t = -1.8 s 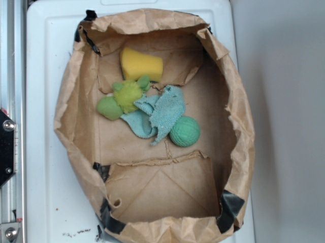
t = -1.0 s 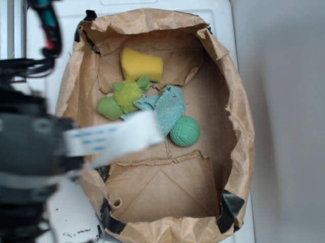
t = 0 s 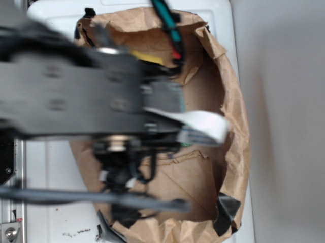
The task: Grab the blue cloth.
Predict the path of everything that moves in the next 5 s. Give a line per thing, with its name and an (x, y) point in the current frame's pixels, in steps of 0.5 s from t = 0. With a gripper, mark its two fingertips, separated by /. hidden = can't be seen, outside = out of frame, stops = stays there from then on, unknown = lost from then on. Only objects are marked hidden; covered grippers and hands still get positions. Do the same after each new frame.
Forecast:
blue cloth: (157, 113) hidden hidden hidden (162, 112) hidden hidden hidden hidden (175, 110) (175, 110)
green rubber ball: (185, 131) hidden hidden hidden hidden hidden hidden hidden hidden (207, 136) (207, 136)
robot's right gripper: (162, 88)/(149, 145) (188, 80)/(178, 131) (192, 83)/(182, 131) (211, 96)/(200, 140) (215, 111)/(206, 140) (209, 115)/(202, 135) (184, 121)/(174, 148) (191, 109)/(173, 157) (189, 103)/(173, 151) (191, 95)/(178, 139) (193, 99)/(181, 142)

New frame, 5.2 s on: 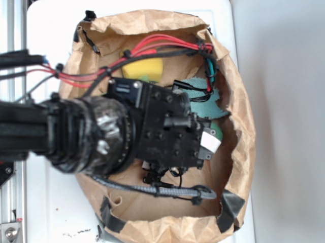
robot's right gripper: (193, 98)/(181, 140) (189, 103)/(181, 144) (187, 114)/(184, 133) (188, 117)/(185, 129) (182, 111)/(180, 123) (182, 124)/(178, 138) (184, 129)/(179, 148) (197, 113)/(181, 158) (199, 91)/(186, 137) (200, 85)/(187, 130) (200, 82)/(188, 127)

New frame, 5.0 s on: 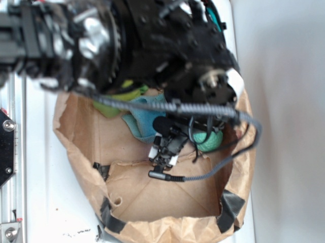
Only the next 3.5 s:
blue cloth: (175, 110) (175, 110) (175, 110) (173, 112) (171, 113) (163, 117) (155, 121) (162, 143)
green rubber ball: (207, 136) (207, 136) (207, 136) (207, 136) (205, 135) (199, 134) (194, 134) (179, 107)
green plush turtle: (120, 97) (120, 97) (120, 97) (120, 97) (121, 97) (115, 97) (109, 97) hidden
robot's right gripper: (200, 82)/(188, 127) (197, 58)/(183, 101) (192, 65)/(180, 107) (198, 75)/(187, 115) (203, 83)/(197, 110) (194, 93)/(191, 106) (180, 94)/(177, 107) (174, 114)/(170, 129)

